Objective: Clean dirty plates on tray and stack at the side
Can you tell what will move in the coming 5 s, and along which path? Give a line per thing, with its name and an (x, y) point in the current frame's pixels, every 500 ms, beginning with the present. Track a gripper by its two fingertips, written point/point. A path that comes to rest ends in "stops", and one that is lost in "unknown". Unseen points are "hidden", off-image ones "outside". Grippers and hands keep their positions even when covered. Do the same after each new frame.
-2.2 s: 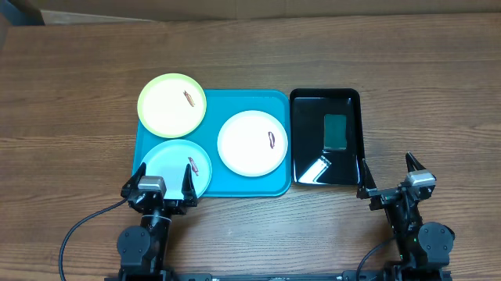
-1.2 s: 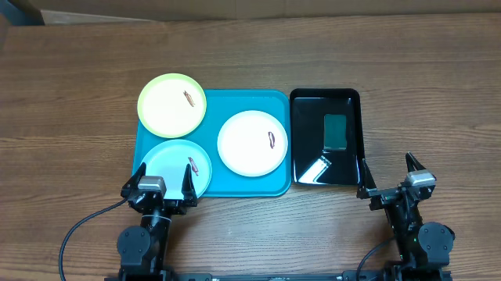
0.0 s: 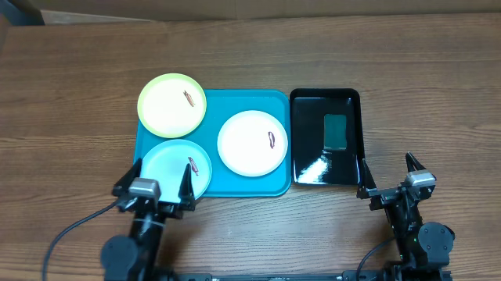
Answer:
robot's left gripper: (143, 159)/(187, 164) (127, 140)/(177, 144) (193, 126)/(205, 125) (227, 129)/(231, 129) (219, 142)/(227, 142) (217, 146)/(225, 145) (216, 144)/(225, 143) stops
robot's right gripper: (363, 161)/(406, 154) (363, 161)/(406, 154) (363, 161)/(406, 154) (363, 161)/(406, 154) (363, 161)/(406, 154) (363, 161)/(406, 154) (363, 161)/(405, 154) (375, 151)/(418, 146) (346, 122)/(380, 127) (327, 131)/(359, 133) (334, 131)/(364, 131)

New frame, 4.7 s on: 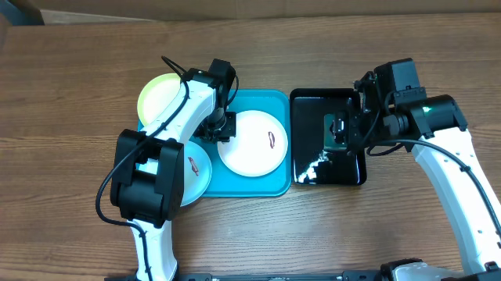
robot's right gripper: (330, 131)/(363, 132) (333, 131)/(362, 132) (335, 121)/(362, 121) (330, 123)/(361, 124) (328, 122)/(347, 122) (322, 126)/(345, 125) (324, 128)/(351, 126) (324, 135)/(349, 134) (322, 133)/(346, 132) (323, 133)/(346, 133) (331, 132)/(338, 132)

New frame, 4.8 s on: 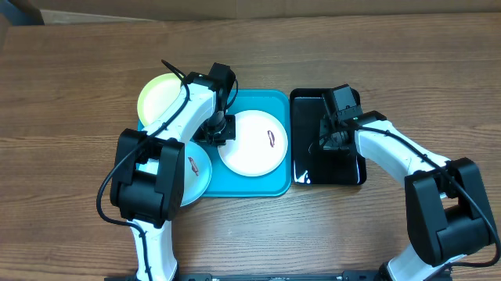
green sponge: (335, 132) (334, 132) (333, 132) (331, 125) (328, 128) (322, 124) (305, 121) (276, 119) hidden hidden hidden
robot's right gripper: (326, 133)/(344, 134) (335, 132)/(335, 132) (335, 134)/(335, 134) (336, 124)/(336, 124) (332, 130)/(332, 130) (319, 122)/(319, 122) (326, 121)/(326, 121) (277, 124)/(277, 124) (277, 125)/(277, 125) (275, 123)/(275, 123) (273, 123)/(273, 123)

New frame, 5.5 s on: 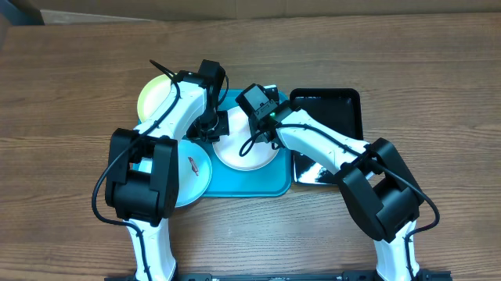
green sponge: hidden (250, 138) (278, 127) (313, 114) (334, 109) (334, 119) (334, 129) (332, 125) (333, 119) stops
robot's right gripper: (271, 128)/(271, 128) (251, 139)/(251, 139) (267, 124)/(267, 124) (326, 108)/(326, 108) (338, 119)/(338, 119) (334, 127)/(334, 127) (335, 131)/(335, 131) (337, 132)/(337, 132) (338, 117)/(338, 117) (338, 118)/(338, 118) (344, 117)/(345, 117)

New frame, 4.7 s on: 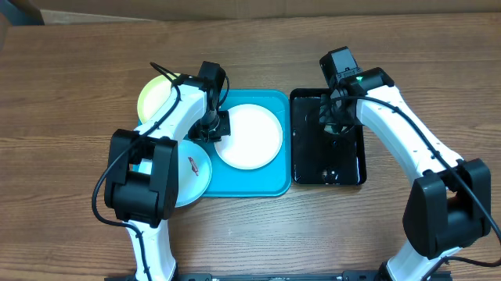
white plate: (248, 137) (245, 126) (251, 112) (272, 93) (294, 79) (303, 74) (258, 77) (183, 82) (107, 87) (77, 115) (83, 131)
green sponge: (334, 117) (337, 116) (341, 115) (349, 114) stops
robot's left gripper: (215, 140)/(215, 140) (212, 118)/(212, 118) (209, 109)/(210, 109) (231, 83)/(231, 83) (261, 74)/(261, 74) (284, 70)/(284, 70) (283, 74)/(283, 74) (220, 71)/(220, 71) (90, 95)/(90, 95) (50, 144)/(50, 144) (59, 154)/(59, 154)
robot's right gripper: (338, 118)/(338, 118) (342, 116)/(342, 116) (339, 116)/(339, 116) (353, 111)/(353, 111) (354, 118)/(354, 118) stops

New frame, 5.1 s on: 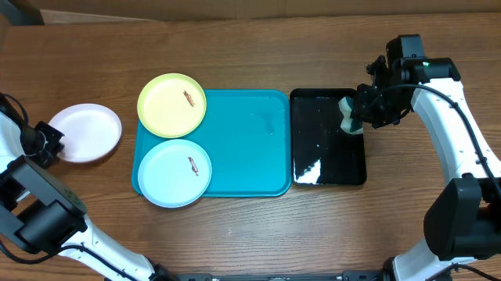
yellow plate: (171, 105) (171, 105) (171, 105) (171, 105) (174, 105) (190, 104) (208, 108) (223, 115) (238, 123) stops
green sponge: (350, 116) (350, 116) (350, 116) (350, 116) (350, 116) (350, 116) (332, 114) (302, 112) (272, 110) hidden hidden
robot's left gripper: (60, 159)/(64, 153) (78, 132)/(87, 121) (131, 108)/(145, 102) (132, 110)/(145, 105) (141, 122)/(146, 119) (157, 118)/(157, 118) (199, 120)/(199, 120) (200, 123)/(213, 121) (207, 113)/(213, 112) (212, 121)/(212, 121) (212, 123)/(212, 123)
robot's right gripper: (353, 117)/(354, 117) (353, 116)/(353, 116) (353, 117)/(353, 117) (353, 116)/(354, 116) (353, 117)/(353, 117) (354, 117)/(354, 117) (354, 119)/(354, 119) (322, 121)/(322, 121) (278, 112)/(278, 112) (263, 116)/(263, 116) (263, 122)/(263, 122)

